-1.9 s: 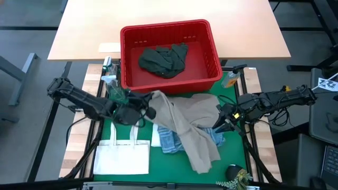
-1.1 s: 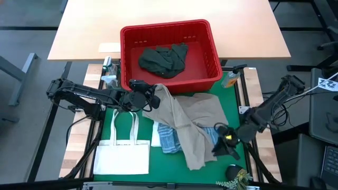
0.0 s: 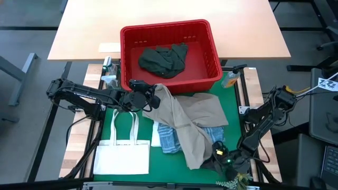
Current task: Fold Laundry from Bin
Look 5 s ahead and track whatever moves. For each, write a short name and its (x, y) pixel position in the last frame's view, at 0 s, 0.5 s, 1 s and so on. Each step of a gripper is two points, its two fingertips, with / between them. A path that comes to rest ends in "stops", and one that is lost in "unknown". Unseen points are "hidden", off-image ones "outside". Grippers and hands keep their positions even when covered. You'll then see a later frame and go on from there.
beige shorts: (186, 120) (186, 120) (186, 120) (186, 120) (185, 120) (185, 119) (185, 120) (188, 121) (190, 122) (189, 126) (185, 132)
robot's left gripper: (156, 85)/(157, 85) (156, 85)/(157, 85) (156, 85)/(157, 85) (156, 85)/(157, 86) (157, 86)/(157, 86) (157, 86)/(157, 86) (157, 86)/(157, 86) (156, 99)/(156, 99) (147, 120)/(147, 120) (135, 133)/(135, 133) (123, 154)/(123, 154)
robot's right gripper: (201, 167)/(201, 164) (197, 168)/(197, 166) (194, 174)/(194, 173) (192, 168)/(193, 167) (189, 166)/(189, 164) (188, 163)/(189, 162) (186, 159)/(186, 159) (201, 161)/(201, 161) (227, 145)/(227, 145) (236, 133)/(236, 133) (247, 143)/(247, 143)

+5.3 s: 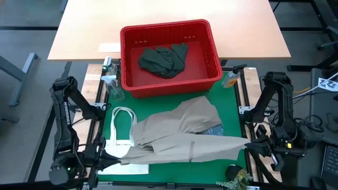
beige shorts: (182, 136) (186, 127) (190, 119) (188, 114) (183, 114) (179, 115) (176, 115) (174, 115) stops
robot's left gripper: (120, 162)/(120, 162) (128, 152)/(128, 152) (136, 134)/(136, 135) (138, 123)/(138, 123) (133, 116)/(133, 116) (132, 111)/(132, 111) (130, 111)/(130, 111) (129, 110)/(129, 110) (129, 106)/(129, 106) stops
robot's right gripper: (248, 144)/(248, 144) (243, 121)/(243, 121) (242, 92)/(242, 92) (242, 79)/(242, 79) (236, 85)/(236, 85) (229, 88)/(229, 88) (215, 89)/(215, 89) (213, 87)/(213, 87) (211, 85)/(211, 85) (209, 87)/(211, 85) (211, 95)/(214, 90)

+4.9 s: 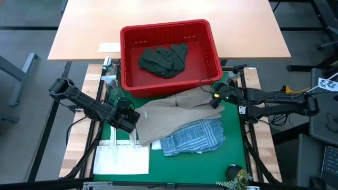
robot's left gripper: (127, 105)/(131, 107) (128, 106)/(132, 108) (129, 106)/(132, 108) (129, 106)/(132, 108) (129, 106)/(132, 108) (129, 106)/(133, 108) (129, 106)/(133, 108) (129, 106)/(133, 108) (133, 106)/(136, 108) (153, 123)/(155, 126) (152, 141)/(153, 145)
robot's right gripper: (210, 91)/(214, 87) (215, 116)/(215, 111) (216, 114)/(216, 108) (213, 119)/(212, 113) (213, 115)/(213, 109) (212, 121)/(212, 115) (211, 122)/(210, 116) (209, 120)/(209, 115) stops

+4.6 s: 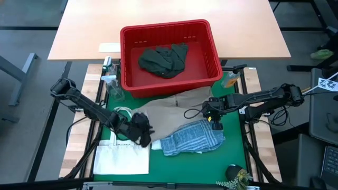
beige shorts: (173, 114) (173, 114) (173, 114) (173, 114) (173, 114) (173, 110) (173, 106) (174, 100) (180, 93) (185, 93) (186, 98)
robot's left gripper: (153, 128)/(155, 131) (151, 141)/(153, 145) (152, 140)/(153, 144) (151, 140)/(153, 144) (152, 141)/(152, 141) (146, 135)/(146, 135) (140, 115)/(140, 115) (137, 93)/(138, 93) (139, 78)/(140, 79) (145, 82)/(145, 83) (145, 86)/(146, 87)
robot's right gripper: (209, 118)/(209, 117) (209, 118)/(209, 117) (209, 118)/(209, 117) (209, 119)/(209, 119) (209, 119)/(209, 119) (210, 116)/(210, 116) (210, 101)/(210, 101) (220, 88)/(220, 88) (228, 74)/(228, 74) (232, 76)/(232, 76) (229, 85)/(229, 85)

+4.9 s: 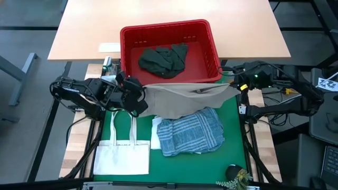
beige shorts: (186, 99) (187, 97) (189, 96) (190, 96) (191, 103) (194, 100) (200, 96) (203, 102) (203, 109) (197, 117) (198, 121)
robot's left gripper: (145, 87)/(146, 87) (146, 84)/(146, 85) (145, 80)/(146, 81) (145, 80)/(145, 80) (147, 84)/(147, 84) (151, 83)/(151, 84) (163, 81)/(163, 81) (161, 95)/(162, 95) (160, 118)/(160, 118) (164, 141)/(164, 142) (169, 154)/(169, 156)
robot's right gripper: (230, 85)/(230, 85) (230, 82)/(230, 82) (229, 78)/(229, 78) (231, 80)/(231, 80) (233, 90)/(233, 90) (234, 88)/(234, 88) (241, 80)/(241, 80) (242, 92)/(242, 92) (243, 109)/(243, 108) (244, 114)/(244, 114) (246, 117)/(246, 116)

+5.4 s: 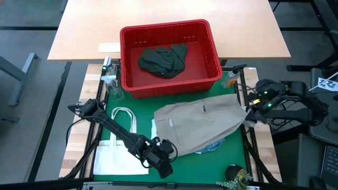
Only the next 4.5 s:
beige shorts: (198, 123) (198, 125) (198, 125) (196, 125) (193, 126) stops
robot's left gripper: (169, 157)/(170, 160) (186, 155)/(186, 158) (200, 123)/(201, 124) (200, 132)/(200, 132) (200, 130)/(200, 130) (198, 122)/(198, 122) (176, 128)/(176, 128) (185, 130)/(186, 132) (190, 132)/(193, 138) (194, 135)/(198, 142)
robot's right gripper: (245, 120)/(245, 120) (244, 123)/(244, 122) (243, 121)/(243, 121) (237, 109)/(237, 109) (217, 112)/(217, 112) (203, 130)/(203, 130) (192, 135)/(192, 135) (190, 135)/(190, 135) (193, 135)/(193, 135) (195, 135)/(194, 135)

